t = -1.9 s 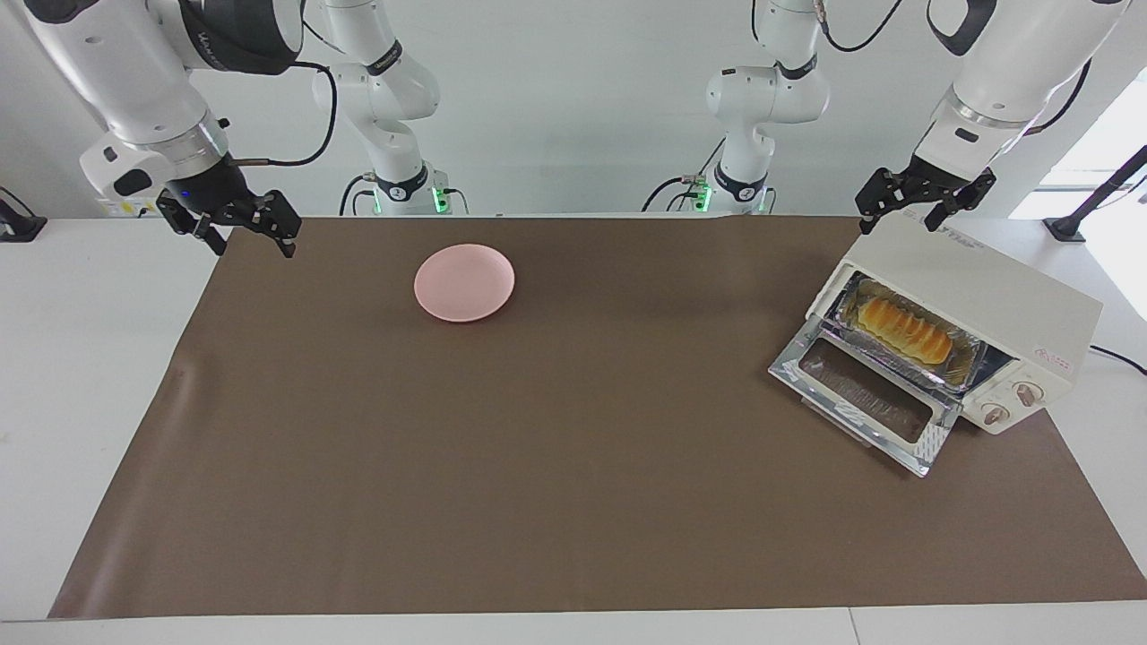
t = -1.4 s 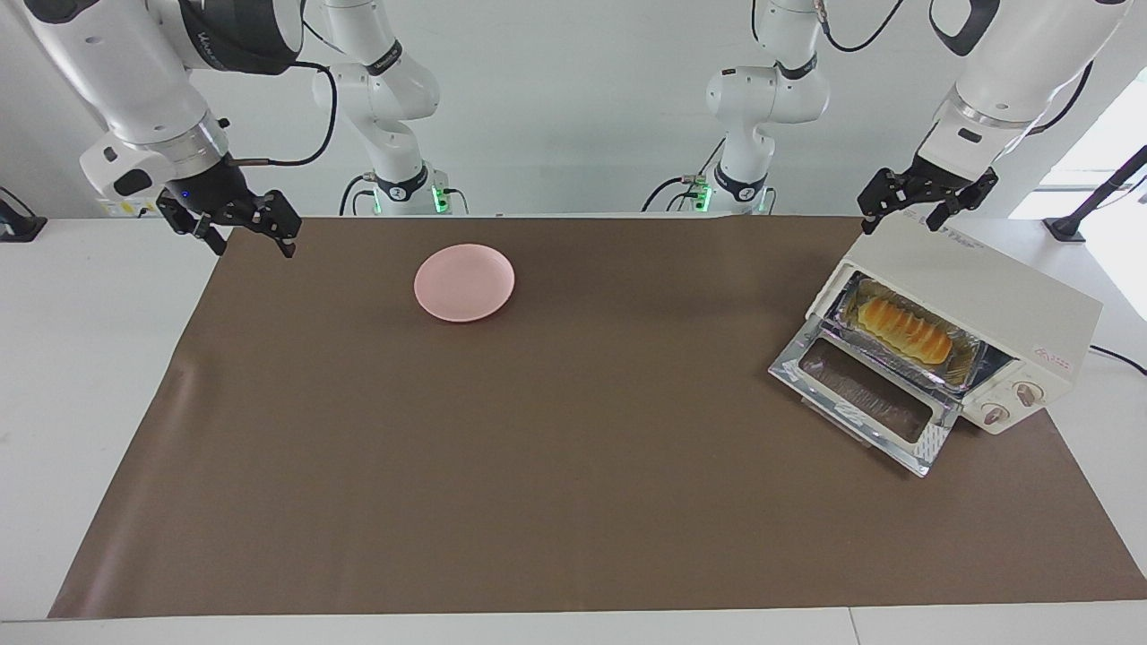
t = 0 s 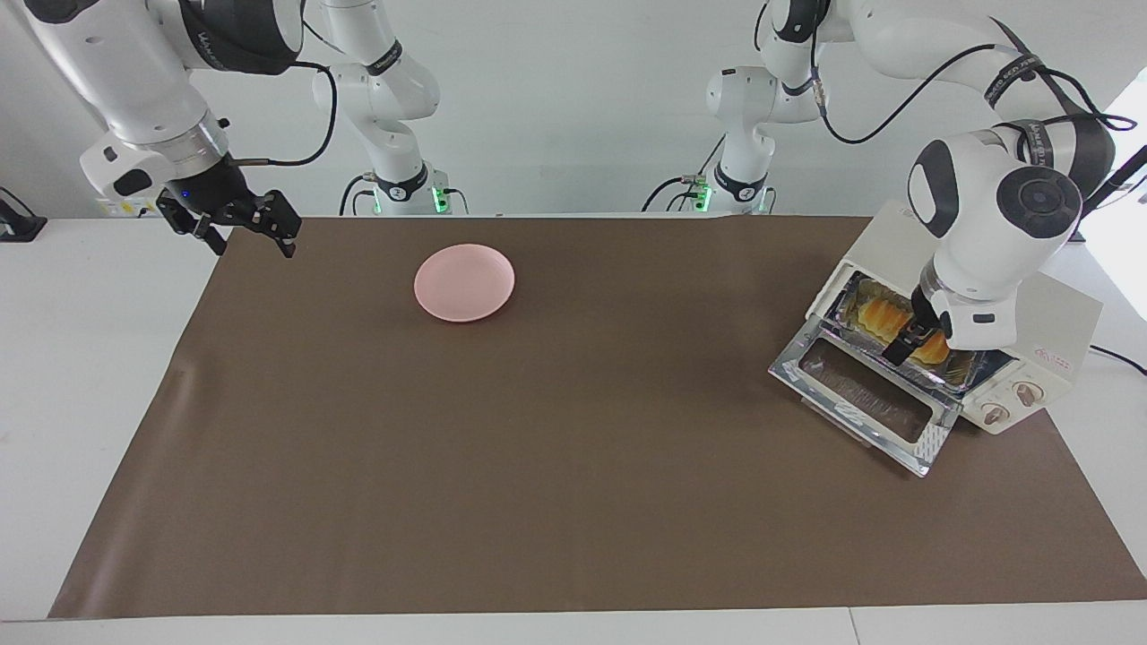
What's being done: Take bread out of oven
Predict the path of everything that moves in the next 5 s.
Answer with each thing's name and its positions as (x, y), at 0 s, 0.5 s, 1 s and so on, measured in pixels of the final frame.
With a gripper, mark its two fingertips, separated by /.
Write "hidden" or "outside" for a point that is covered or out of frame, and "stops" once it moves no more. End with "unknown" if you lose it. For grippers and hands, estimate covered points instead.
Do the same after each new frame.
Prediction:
ridged yellow bread: (905, 330) (905, 330) (905, 330) (895, 339) (860, 354) (734, 369) (630, 376) (548, 382) stops
aluminium foil tray: (905, 335) (905, 335) (905, 335) (895, 343) (861, 357) (733, 369) (628, 375) (546, 380) stops
robot's left gripper: (902, 371)/(935, 331) (903, 394)/(929, 353) (886, 392)/(901, 367) (891, 383)/(892, 382) (798, 402)/(799, 401) (617, 393)/(618, 393) (501, 372)/(502, 372) (506, 389)/(513, 389) (490, 376)/(542, 374) (664, 318)/(719, 302) (848, 266)/(905, 254)
robot's right gripper: (223, 250)/(287, 253) (223, 250)/(287, 253) (223, 250)/(287, 253) (223, 250)/(287, 253) (223, 250)/(287, 253) (223, 250)/(287, 253) (223, 250)/(287, 253) (223, 250)/(287, 253) (223, 250)/(287, 253) (235, 243)/(299, 244) (393, 305)/(453, 300)

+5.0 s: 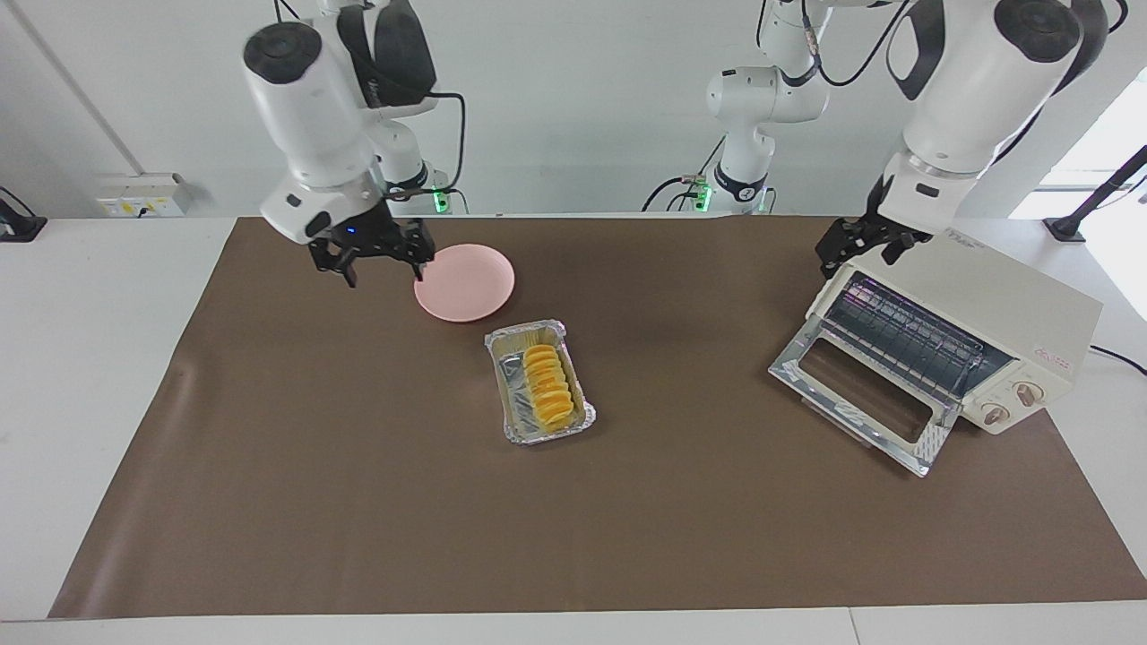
ridged yellow bread: (547, 385) (547, 385) (547, 385) (547, 385) (471, 413) (463, 413) (461, 412) (461, 412) (460, 412) (459, 412) (452, 390)
aluminium foil tray: (539, 382) (539, 382) (539, 382) (539, 382) (459, 410) (448, 408) stops
robot's left gripper: (841, 270)/(898, 258) (881, 217)/(939, 215) (865, 219)/(922, 218) (854, 227)/(912, 227) (834, 221)/(894, 224) stops
robot's right gripper: (378, 296)/(439, 291) (459, 374)/(511, 369) (469, 389)/(515, 385) (490, 387)/(498, 387) (429, 402)/(430, 402) (412, 400)/(413, 400) (393, 386)/(429, 383) (421, 397)/(470, 393) (422, 406)/(469, 403) (445, 408)/(456, 407) (442, 385)/(445, 384)

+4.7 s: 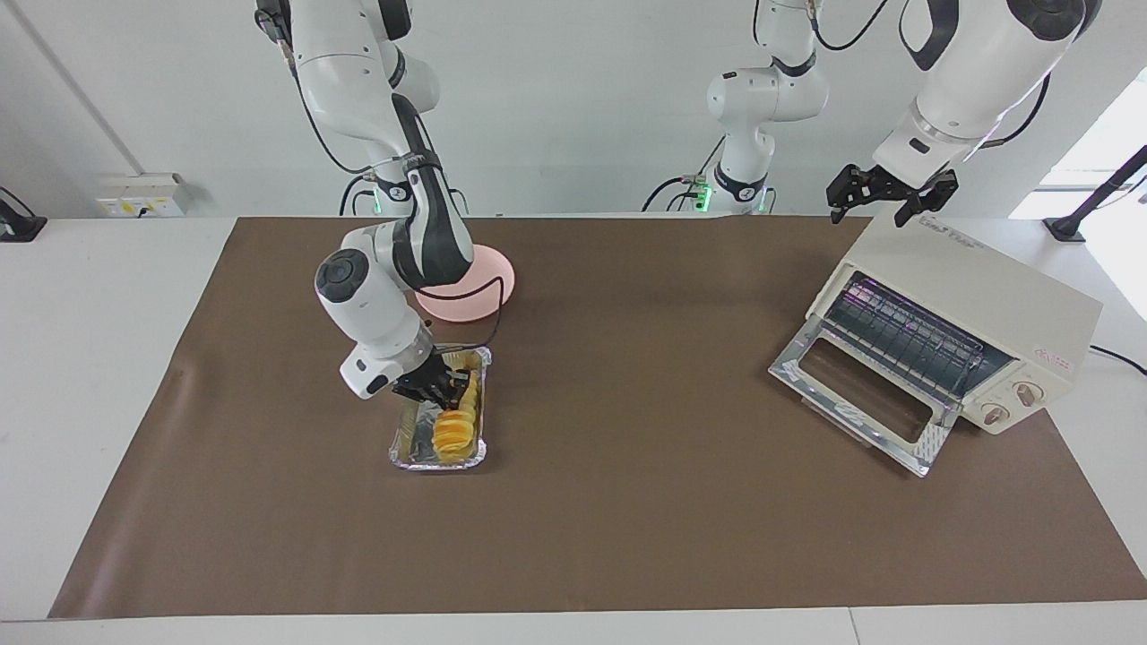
ridged yellow bread: (457, 410) (449, 379) (446, 311) (466, 280) stops
robot's right gripper: (446, 407)/(450, 406) (439, 352)/(443, 351) (452, 286)/(455, 286) (460, 272)/(463, 272) (451, 277)/(466, 276) (407, 268)/(455, 265) (318, 252)/(379, 248) (284, 253)/(349, 251) (285, 250)/(350, 248) (277, 246)/(341, 246) (272, 245)/(335, 246)

